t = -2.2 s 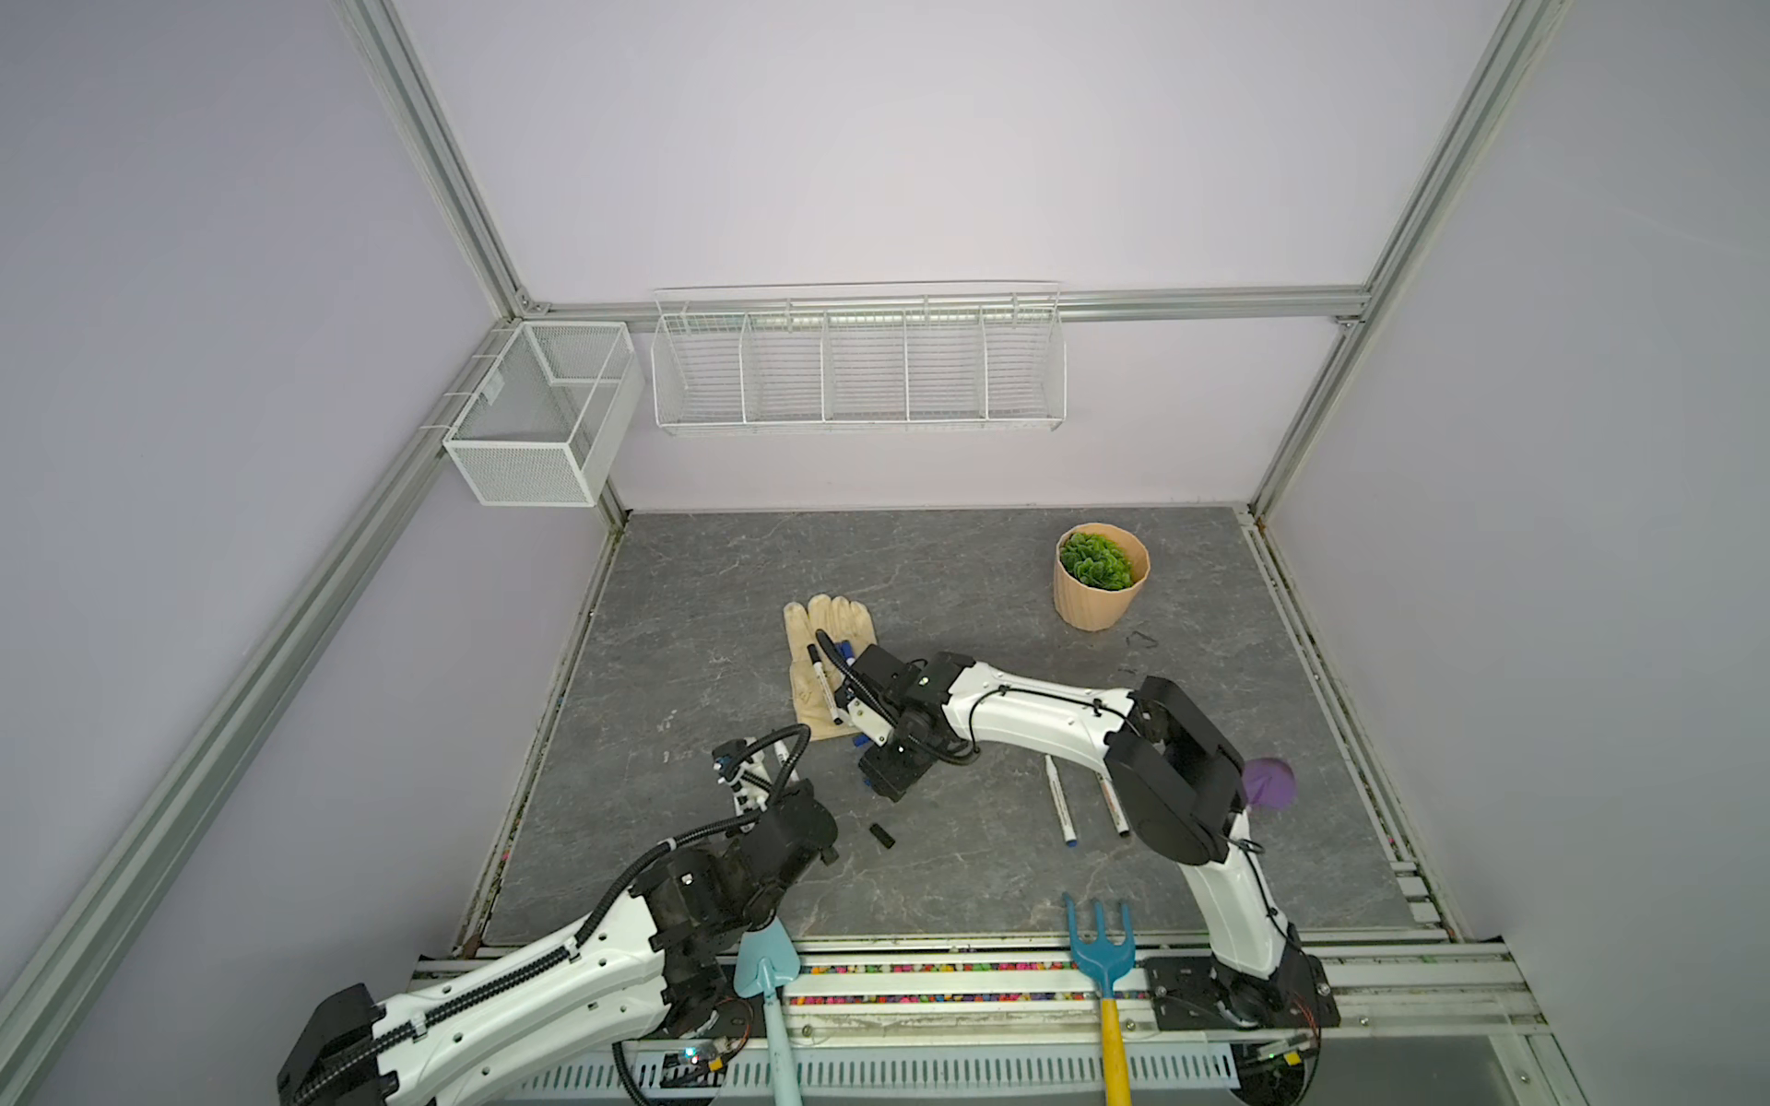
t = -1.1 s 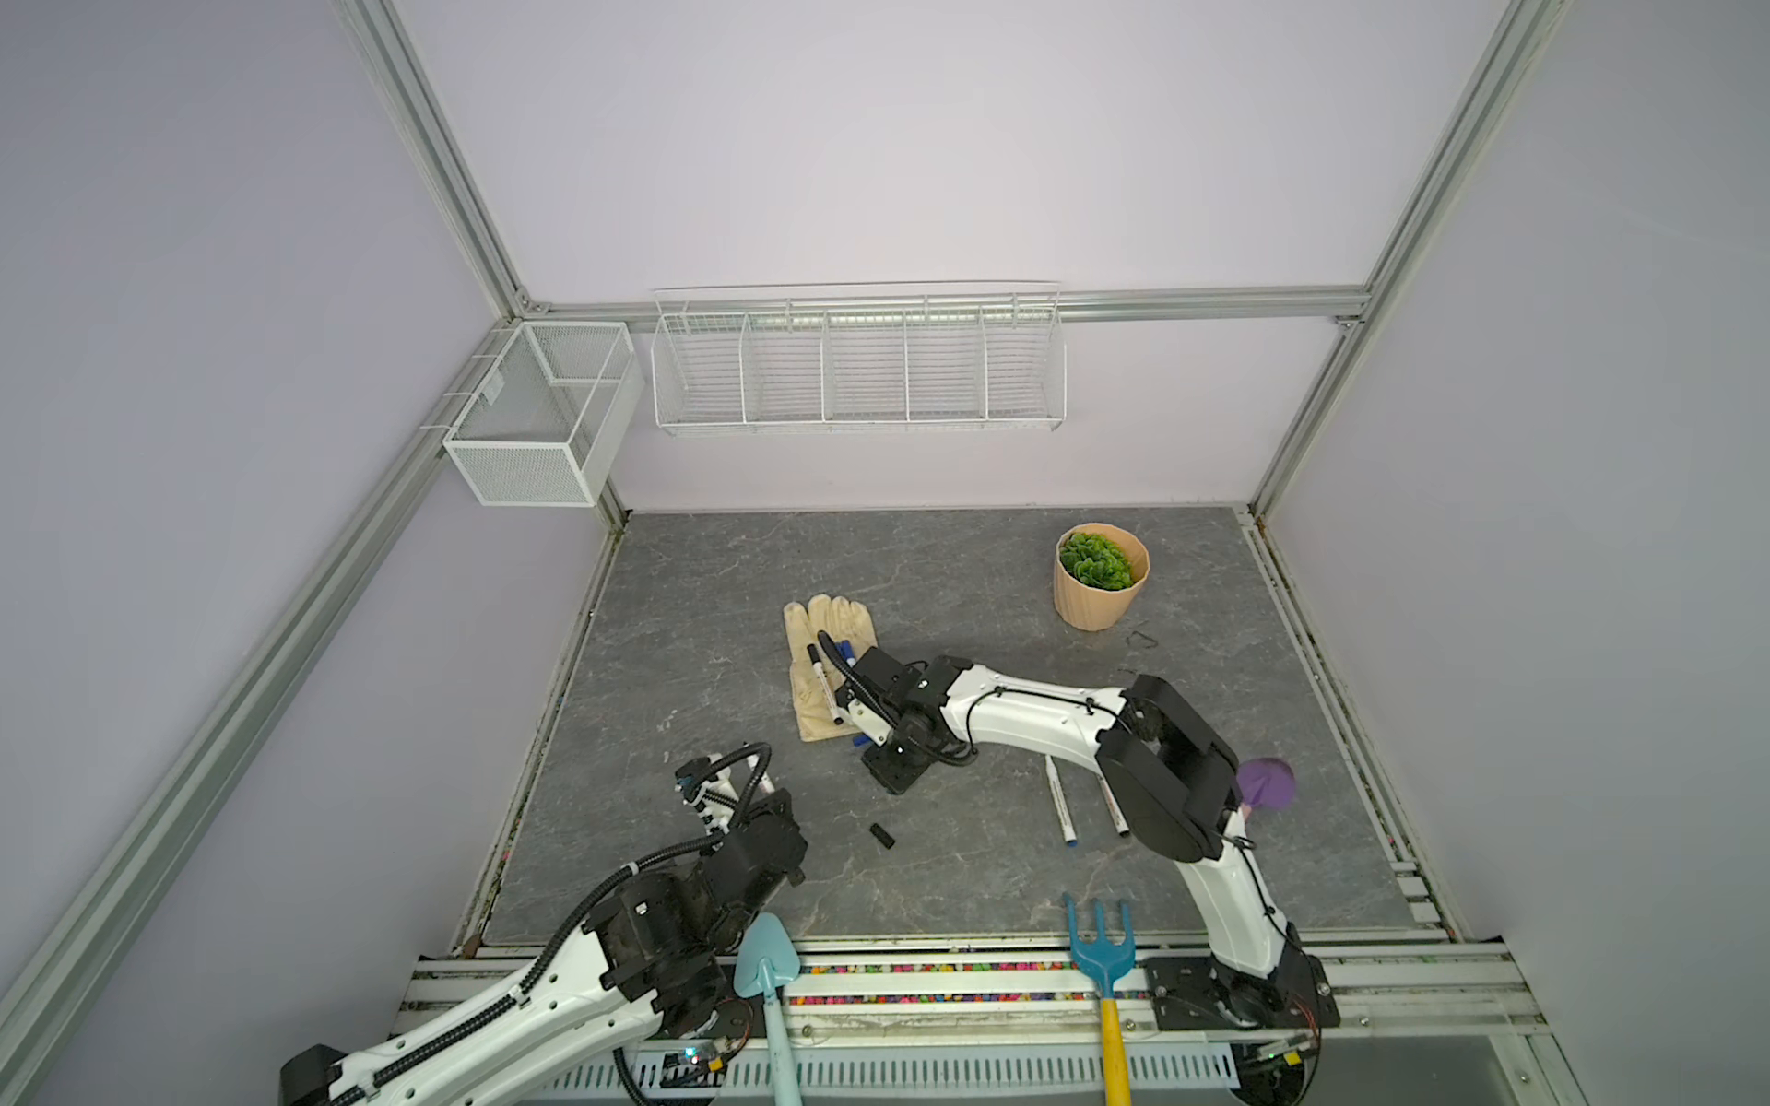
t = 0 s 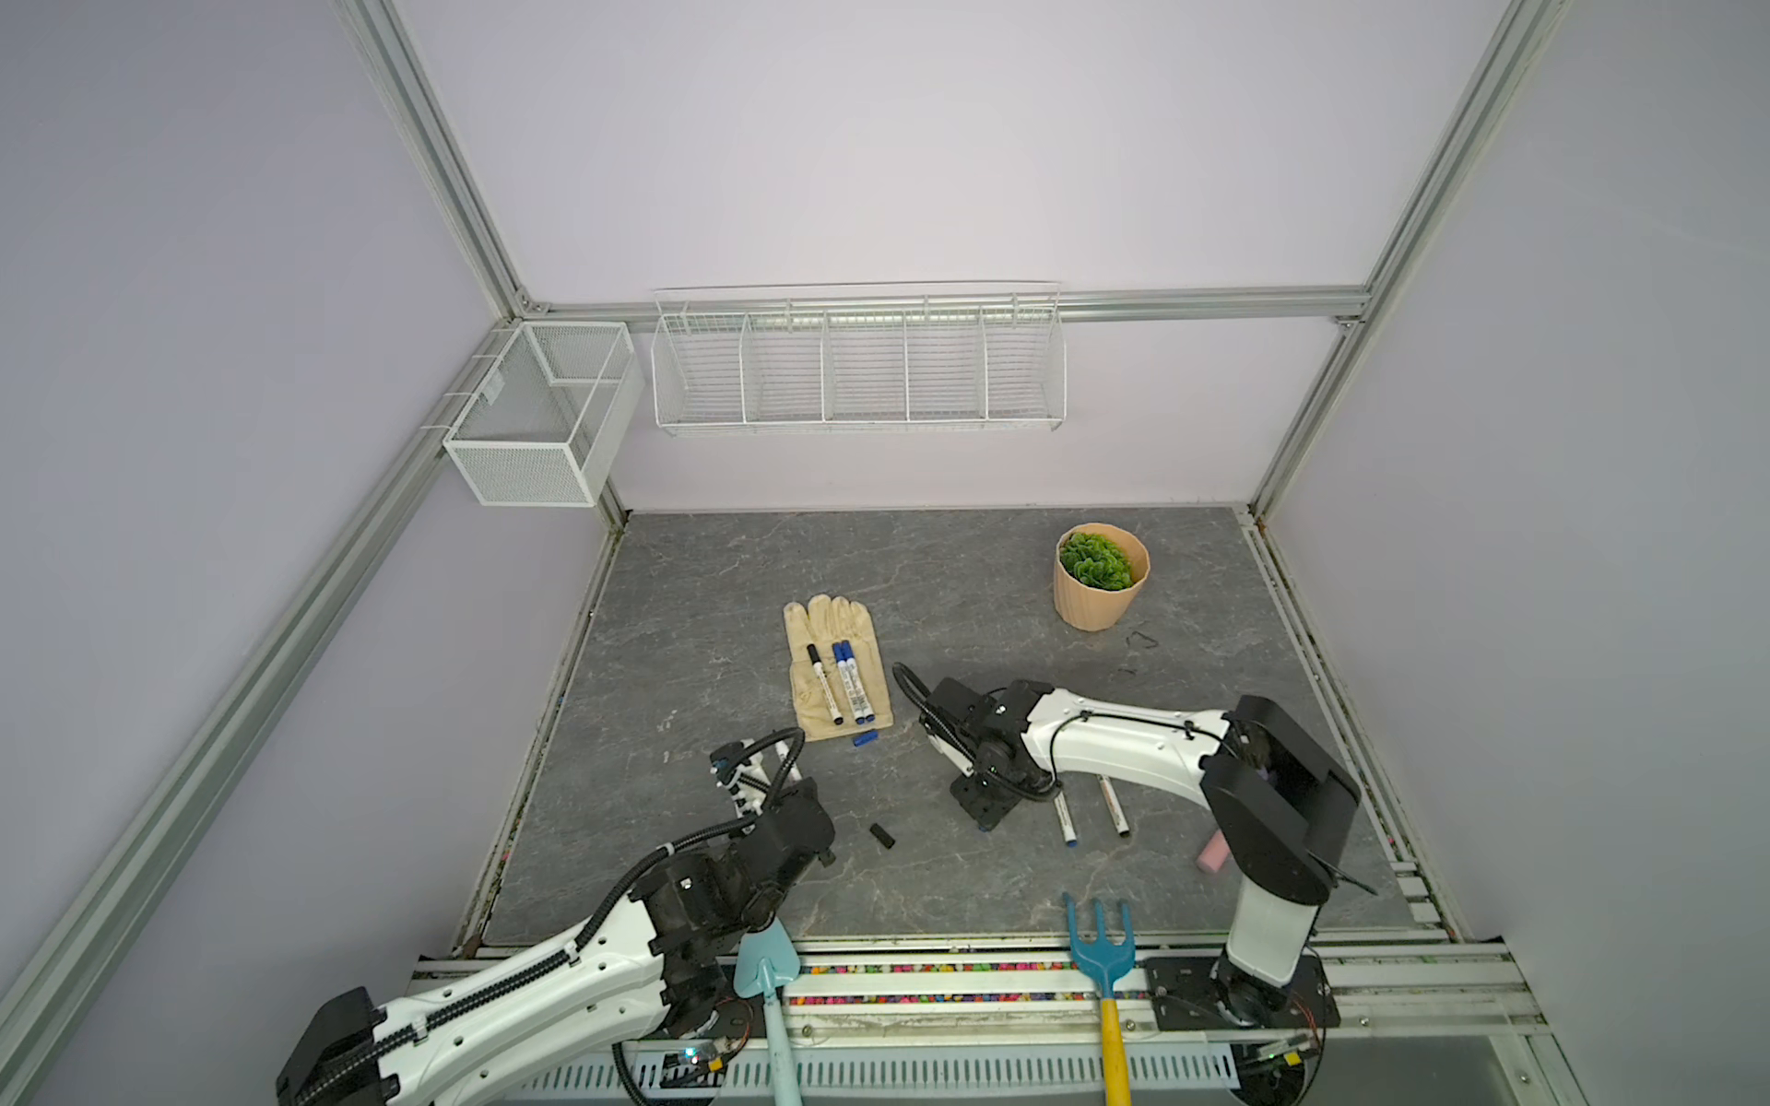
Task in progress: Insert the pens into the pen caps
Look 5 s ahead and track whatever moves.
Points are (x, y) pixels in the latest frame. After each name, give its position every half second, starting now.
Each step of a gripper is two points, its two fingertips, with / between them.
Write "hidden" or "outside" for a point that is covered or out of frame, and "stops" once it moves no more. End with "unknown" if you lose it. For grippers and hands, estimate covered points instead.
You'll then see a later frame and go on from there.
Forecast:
blue pen cap: hidden hidden (1009, 829) hidden hidden (990, 838) hidden hidden hidden hidden (945, 847)
right gripper: (968, 810)/(987, 827) (966, 810)/(986, 827) (968, 814)/(987, 830) (982, 830)/(999, 847) (977, 835)/(994, 851) (957, 839)/(977, 853) (966, 860)/(988, 874) (971, 860)/(993, 872) (964, 848)/(986, 859) (969, 848)/(991, 859) (971, 861)/(993, 872)

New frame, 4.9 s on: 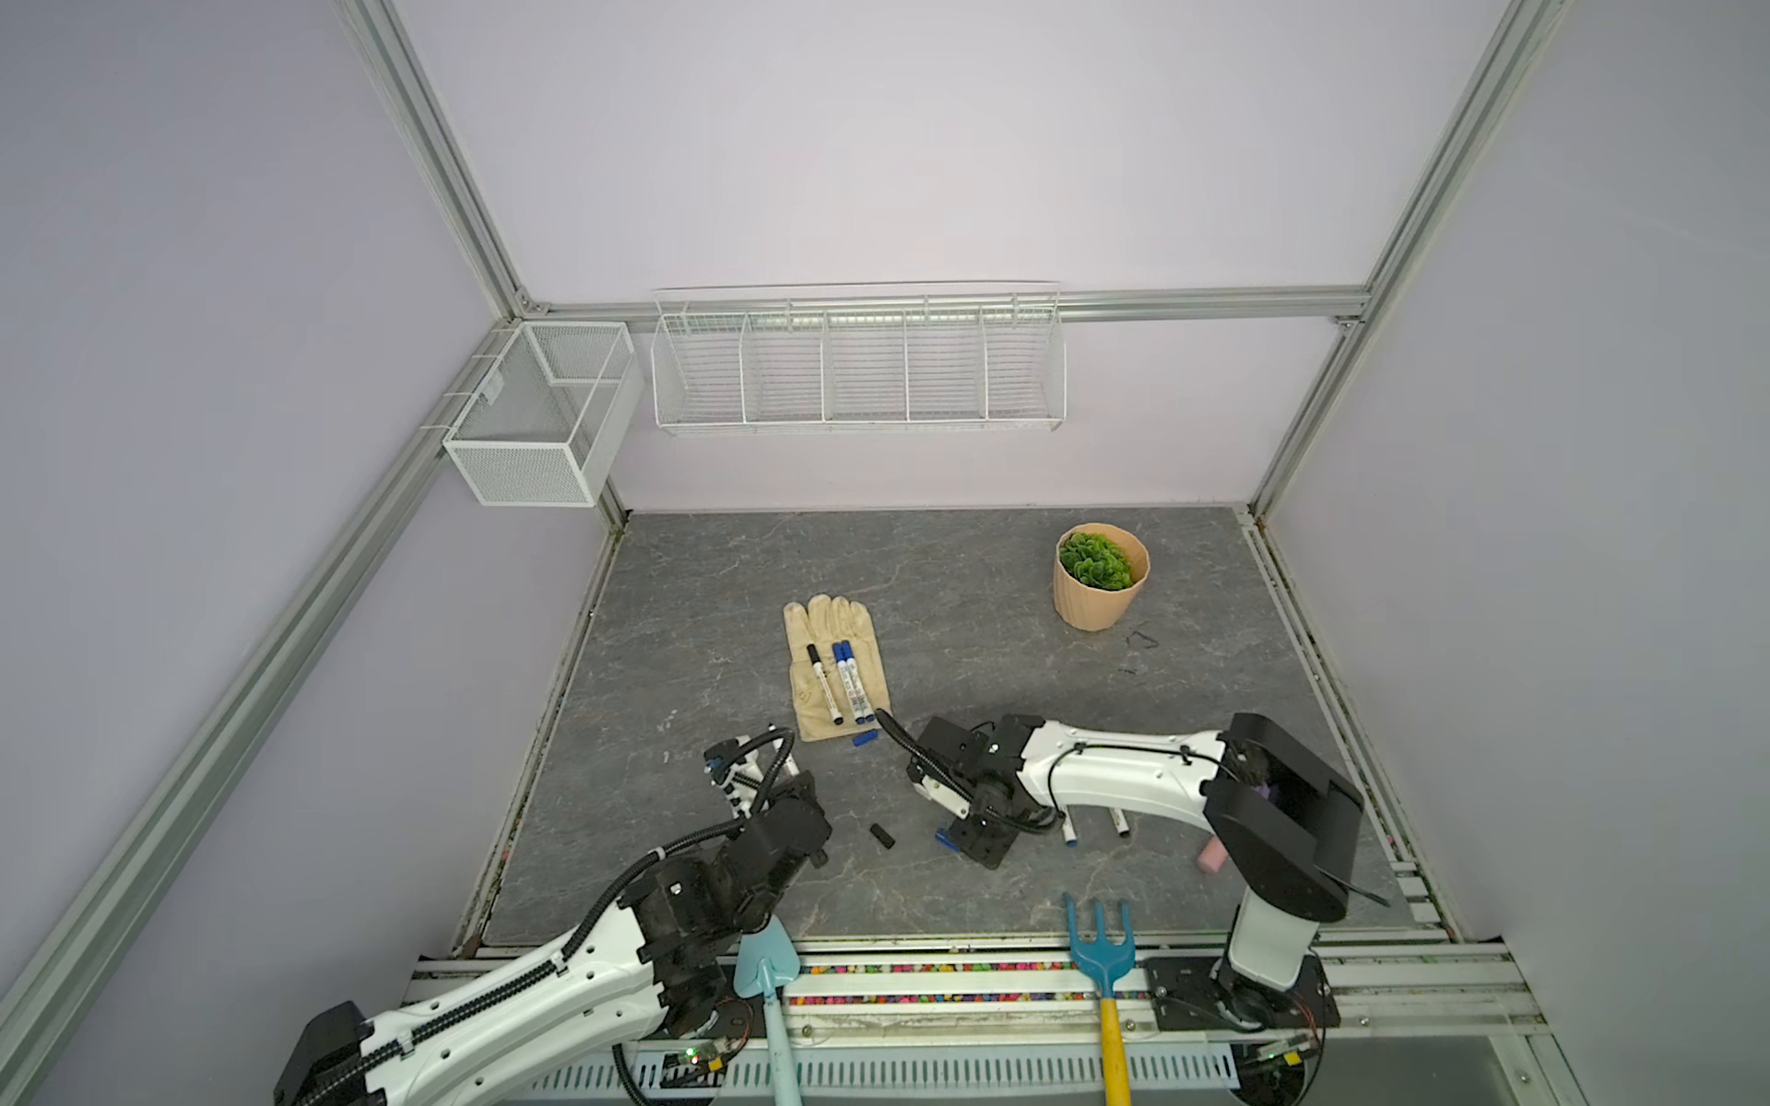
blue pen cap: (949, 841) hidden hidden (907, 852) hidden (893, 832) hidden hidden hidden hidden hidden
right gripper: (971, 854)/(993, 865) (956, 874)/(979, 884) (940, 869)/(964, 878) (942, 834)/(964, 845) (914, 856)/(936, 865) (902, 820)/(924, 831) (883, 850)/(906, 861) (927, 844)/(950, 855) (952, 821)/(974, 833) (924, 782)/(945, 796) (882, 763)/(901, 777)

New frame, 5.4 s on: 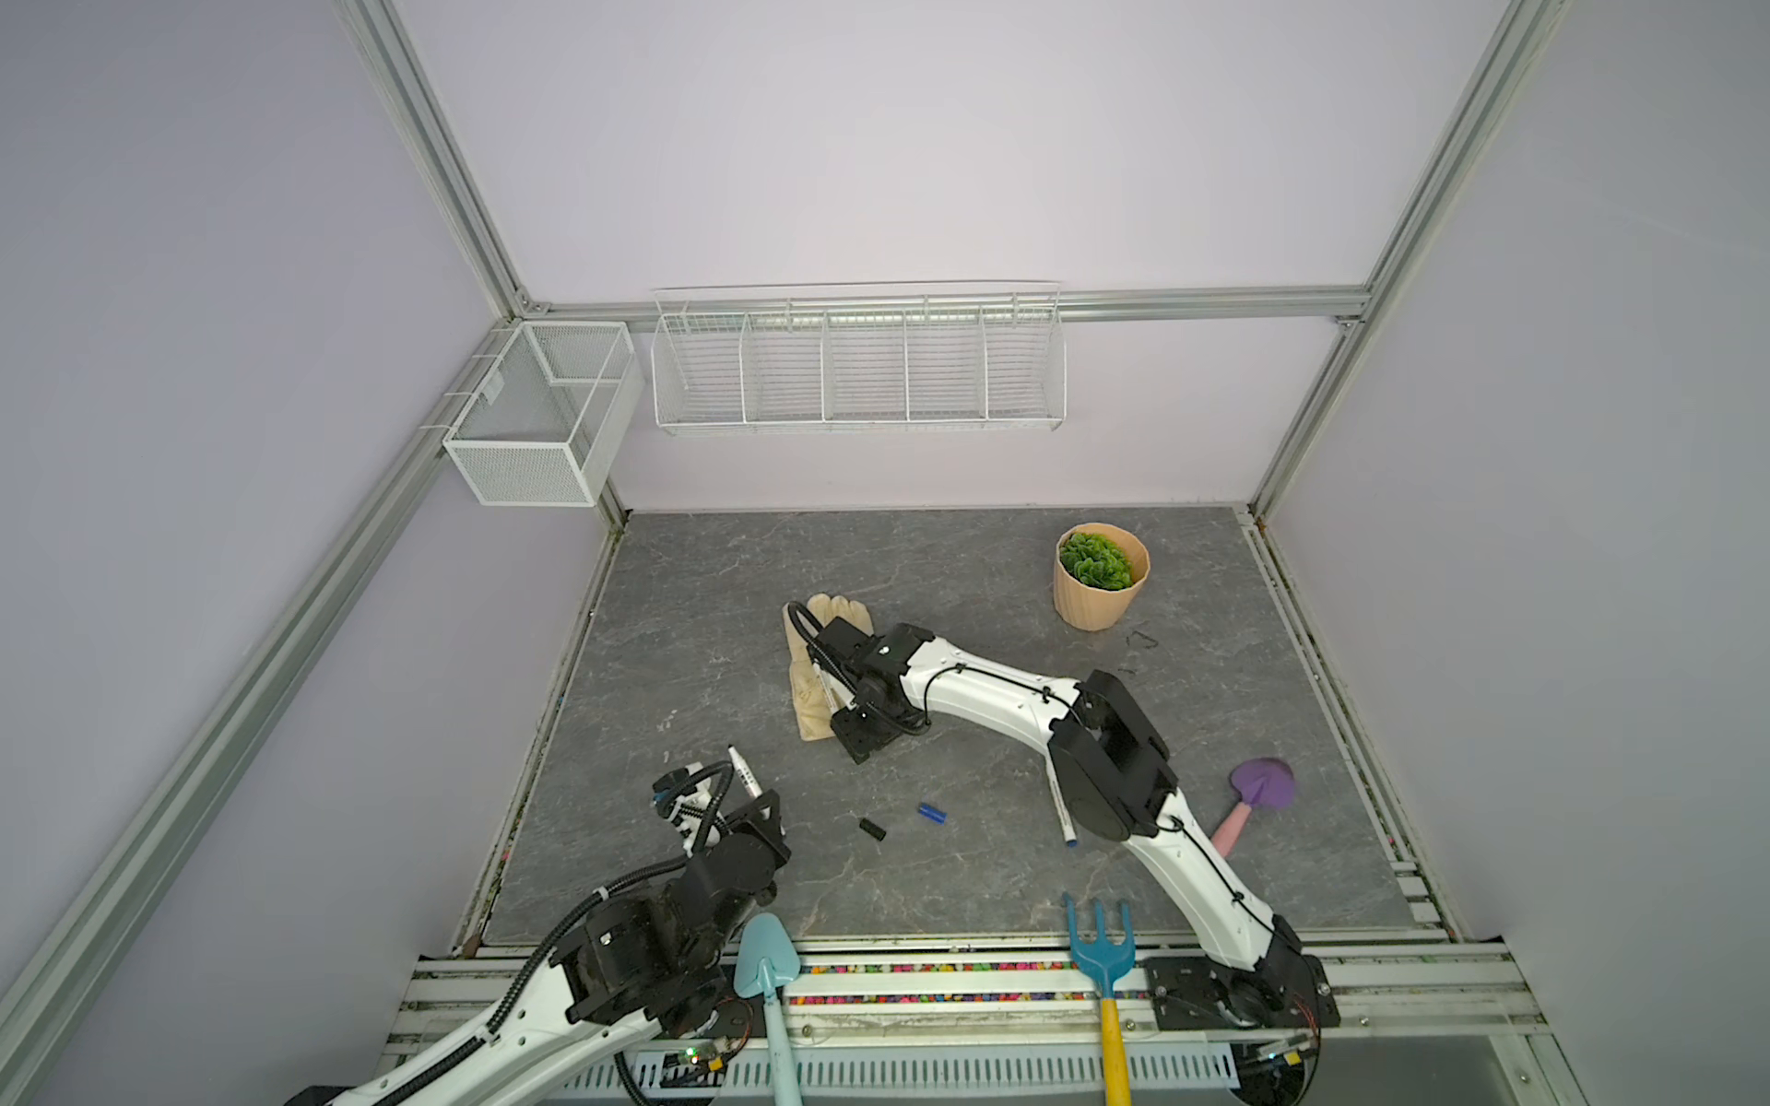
blue pen cap: (932, 813) (921, 841) (907, 874) hidden (931, 910) (963, 902) (973, 904) hidden hidden hidden (933, 813)
white marker pen: (749, 782) (749, 785) (761, 788) (757, 785) (748, 771) (768, 760) (780, 757) (774, 750) (771, 744) (771, 735) (777, 720)
left gripper: (752, 802)/(769, 794) (752, 805)/(769, 799) (761, 802)/(774, 796) (758, 800)/(772, 795) (750, 790)/(767, 785) (768, 776)/(784, 771) (780, 774)/(795, 768) (774, 772)/(790, 767) (774, 771)/(790, 765) (772, 755)/(788, 750) (780, 737)/(793, 732)
right gripper: (846, 747)/(863, 760) (855, 747)/(871, 760) (932, 794)/(951, 810) (909, 919)/(934, 929) (898, 910)/(922, 919) (951, 872)/(973, 883) (956, 902)/(978, 914) (947, 925)/(967, 939) (940, 921)/(960, 934) (943, 872)/(966, 881) (940, 819)/(962, 826)

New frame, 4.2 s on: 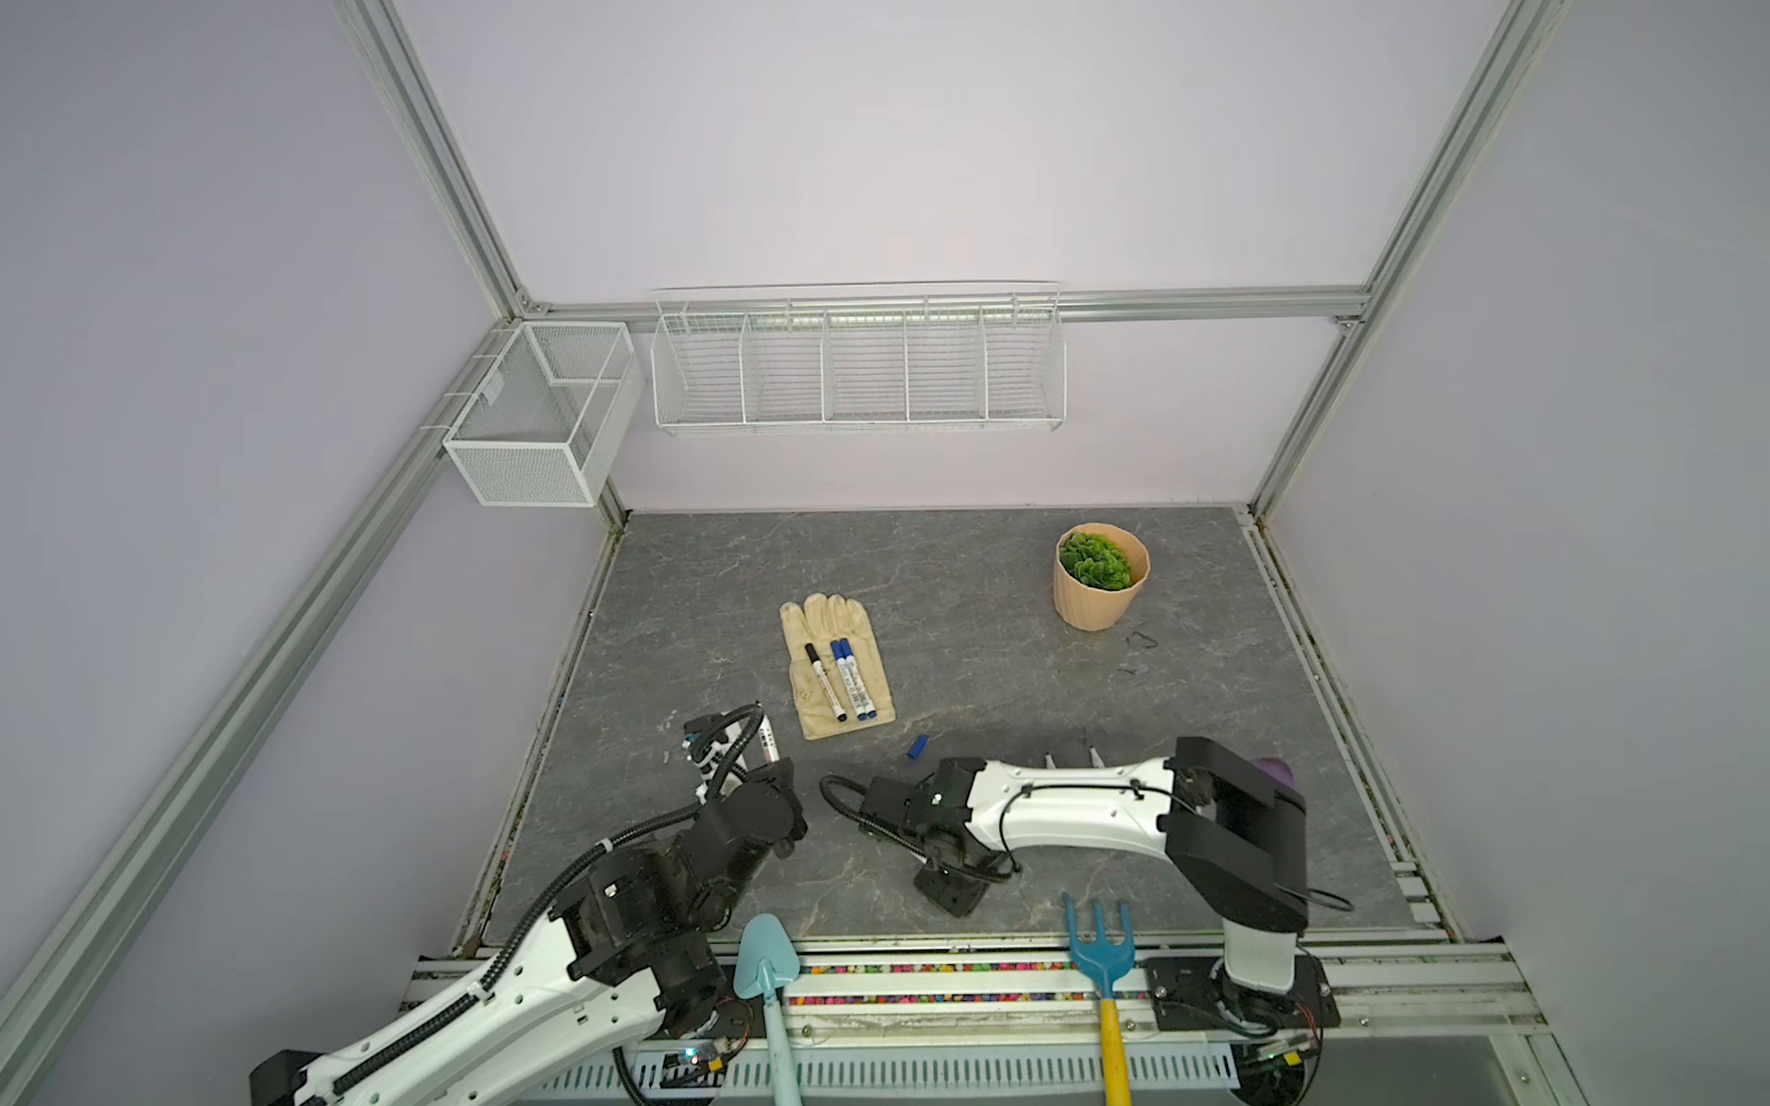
blue pen cap: hidden (935, 818) (929, 803) (922, 785) (927, 797) (935, 816) hidden hidden hidden (946, 846) (946, 750)
white marker pen: (769, 744) (773, 730) (783, 713) (791, 698) (783, 702) (780, 705) (776, 711) (765, 720) (757, 726) (763, 722) (834, 722)
left gripper: (769, 766)/(785, 760) (775, 748)/(789, 743) (784, 730)/(798, 725) (792, 718)/(805, 712) (785, 723)/(799, 717) (783, 726)/(797, 720) (778, 732)/(792, 726) (769, 742)/(783, 736) (762, 748)/(776, 742) (766, 744)/(780, 738) (831, 750)/(847, 748)
right gripper: (940, 904)/(962, 915) (944, 851)/(968, 858) (928, 798)/(946, 808) (902, 752)/(910, 769) (892, 742)/(898, 758) (904, 756)/(914, 773) (931, 828)/(942, 845) (928, 866)/(939, 883) (922, 852)/(935, 867) (926, 841)/(943, 849) (936, 742)/(949, 754)

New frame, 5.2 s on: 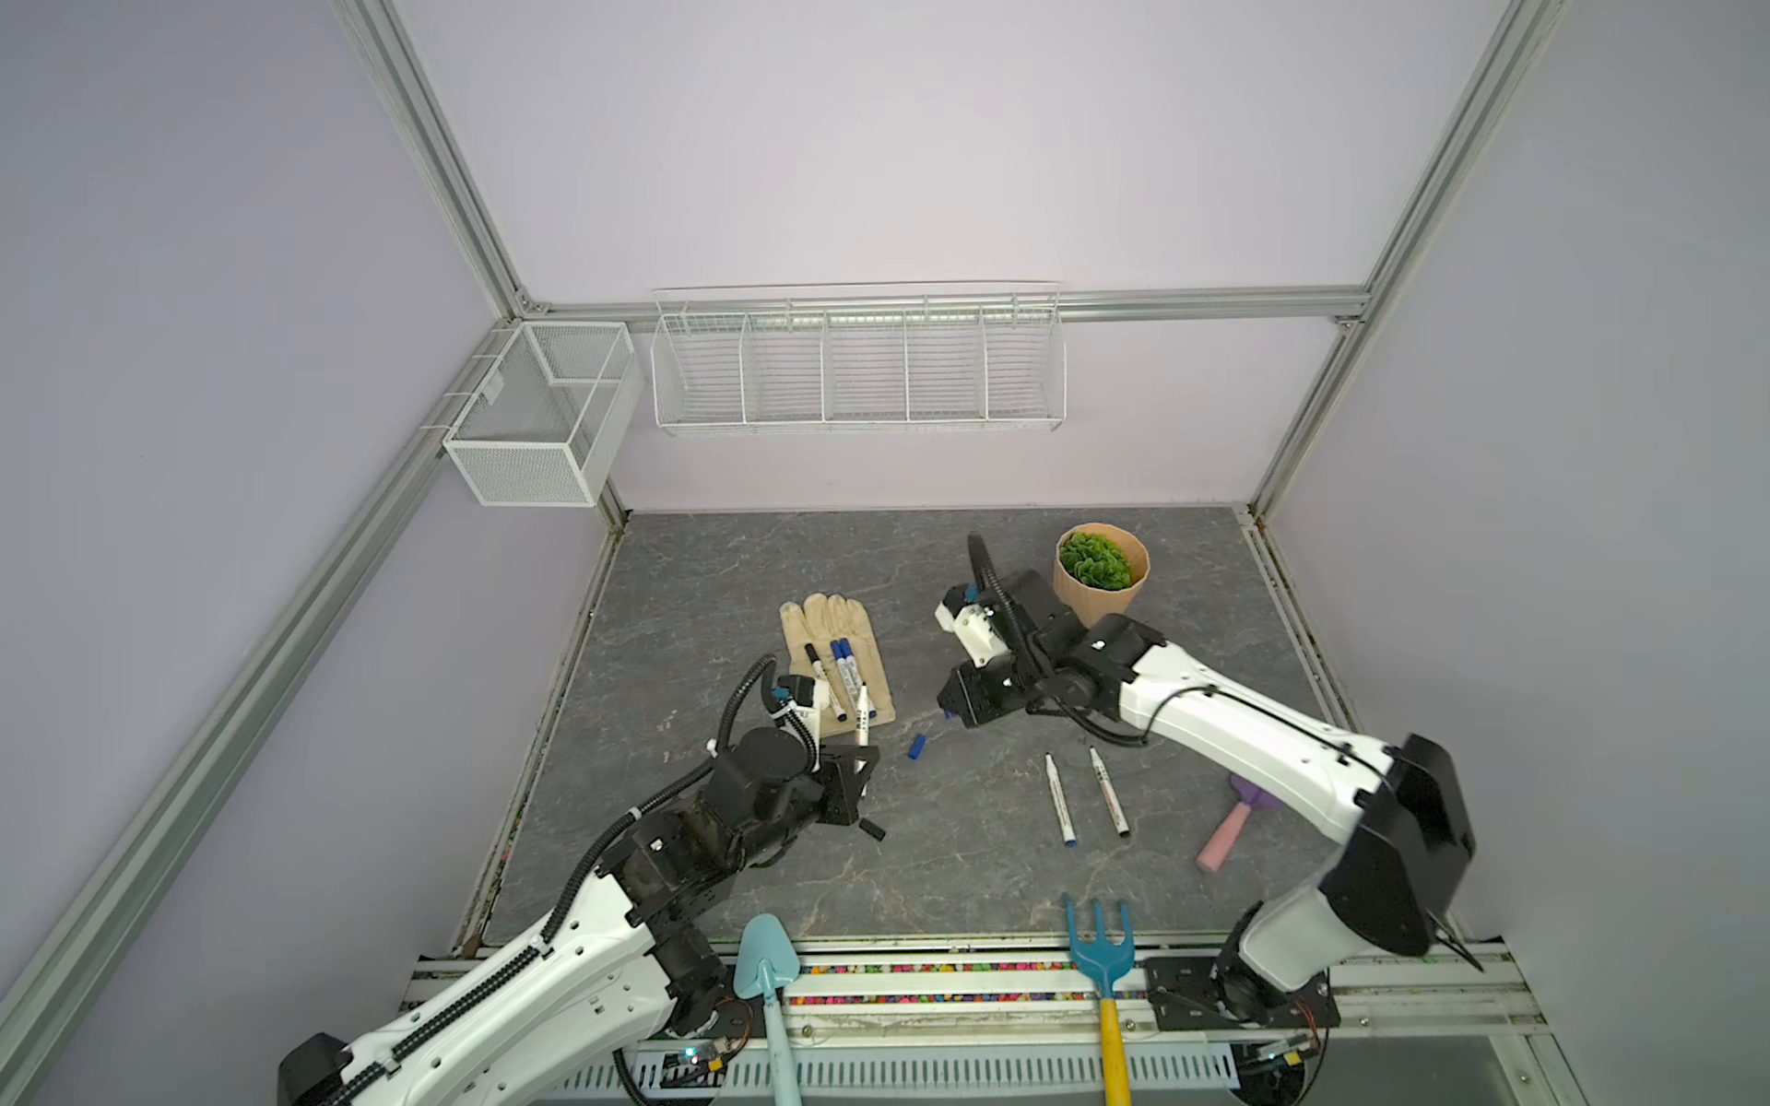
blue pen cap: (946, 711) (912, 691) (894, 683) (900, 687) (914, 693) (926, 702) (929, 704) (927, 702) (900, 695) (841, 677) (783, 658)
white marker pen: (863, 722) (879, 723) (888, 727) (893, 730) (910, 738) (923, 750) (926, 752) (923, 748) (918, 747) hidden hidden
left gripper: (857, 752)/(874, 752) (870, 756)/(888, 756) (878, 756)/(897, 756) (884, 755)/(903, 755) (901, 758)/(920, 758) (915, 765)/(934, 765) (918, 763)/(938, 762) (915, 758)/(934, 755) (890, 747)/(909, 744) (841, 721)/(858, 718) (791, 694)/(807, 691)
right gripper: (940, 702)/(951, 716) (906, 675)/(915, 689) (888, 666)/(896, 678) (893, 673)/(902, 684) (910, 678)/(917, 691) (923, 687)/(929, 701) (926, 690)/(932, 704) (925, 688)/(931, 701) (931, 689)/(936, 700) (948, 692)/(953, 703) (965, 694)/(971, 705)

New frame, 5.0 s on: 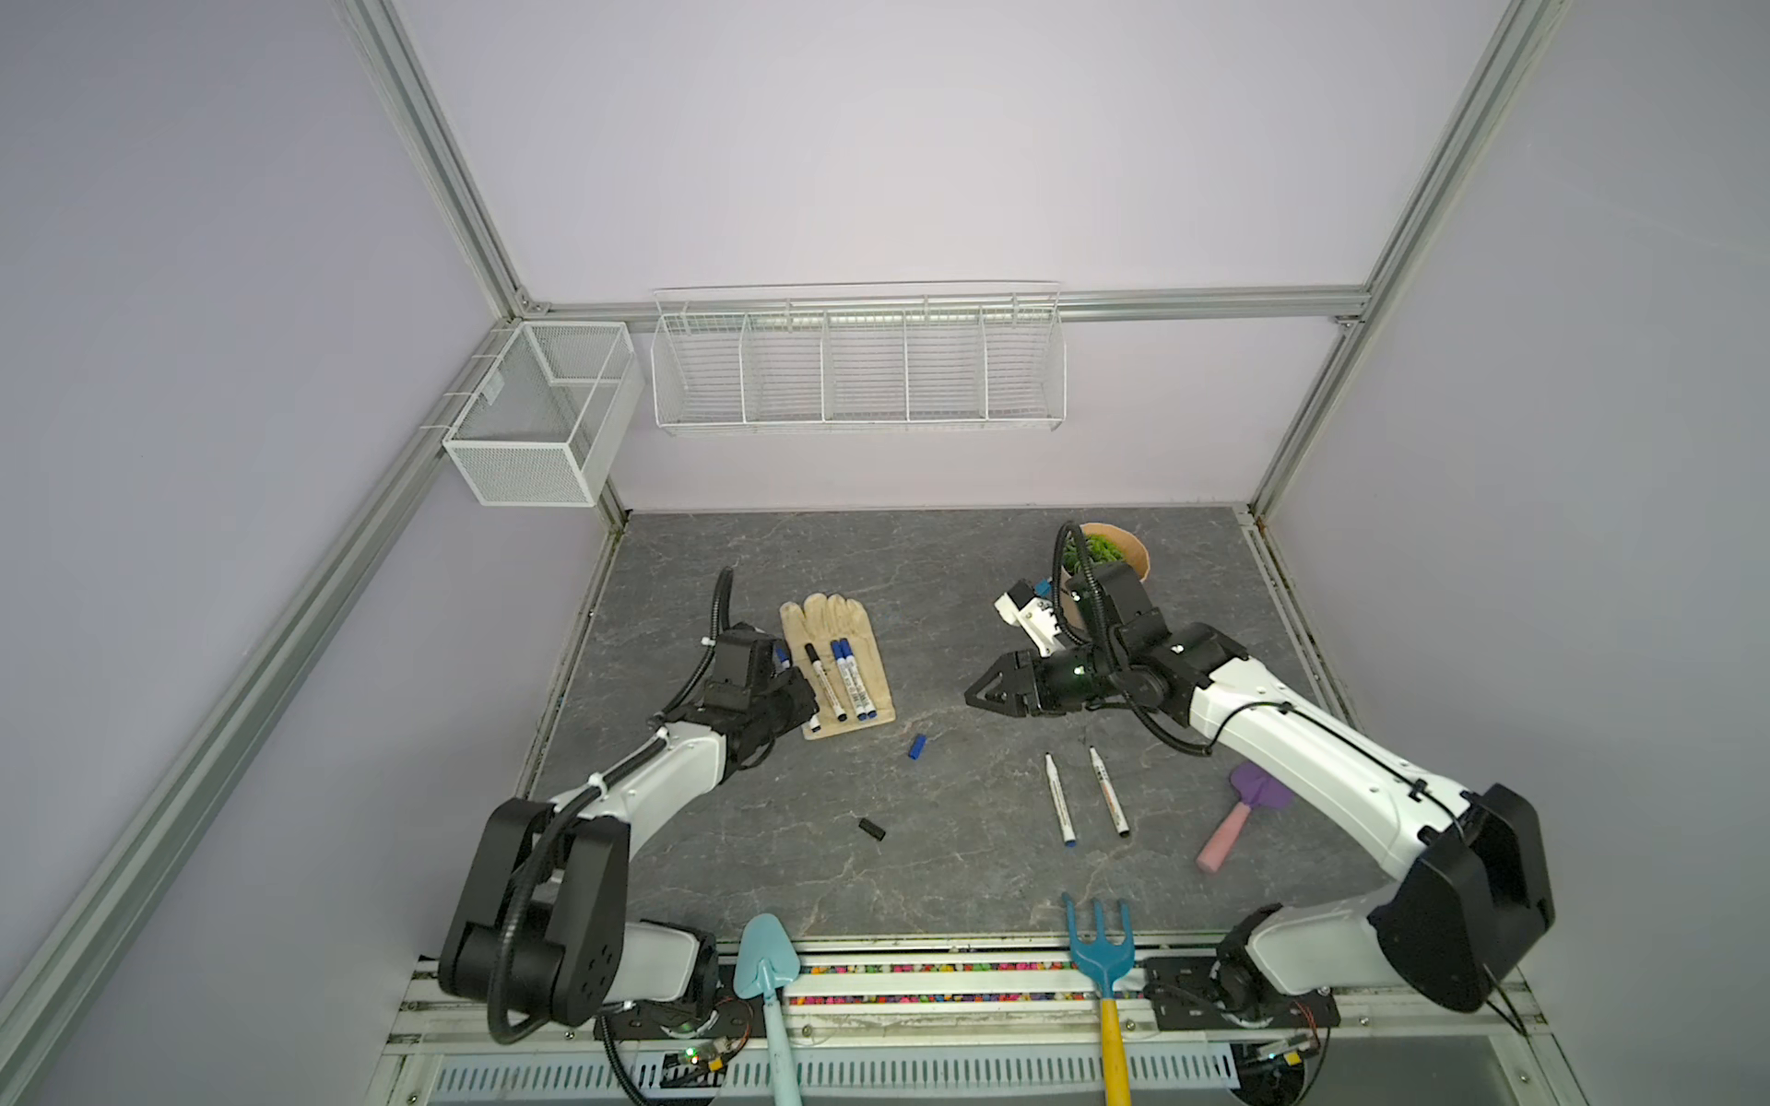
blue pen cap: (783, 658) (793, 652) (796, 641) hidden hidden (827, 628) (878, 651) (881, 645) (878, 646) (862, 640) (847, 638)
white marker pen: hidden (810, 686) (810, 681) (810, 681) (816, 684) (837, 676) (883, 698) (887, 694) (886, 694) (868, 686) (854, 680)
left gripper: (791, 694)/(807, 691) (801, 692)/(817, 687) (805, 686)/(821, 681) (805, 685)/(821, 681) (810, 686)/(827, 684) (829, 679)/(845, 676) (878, 707)/(895, 705) (883, 706)/(902, 703) (884, 711)/(904, 704) (834, 718)/(855, 712) (774, 737)/(796, 736)
right gripper: (965, 694)/(971, 705) (979, 698)/(985, 709) (991, 708)/(997, 719) (996, 713)/(1001, 724) (989, 713)/(995, 724) (962, 713)/(970, 724) (912, 667)/(917, 679) (883, 669)/(889, 683) (875, 671)/(882, 683) (856, 664)/(865, 675) (841, 658)/(851, 669)

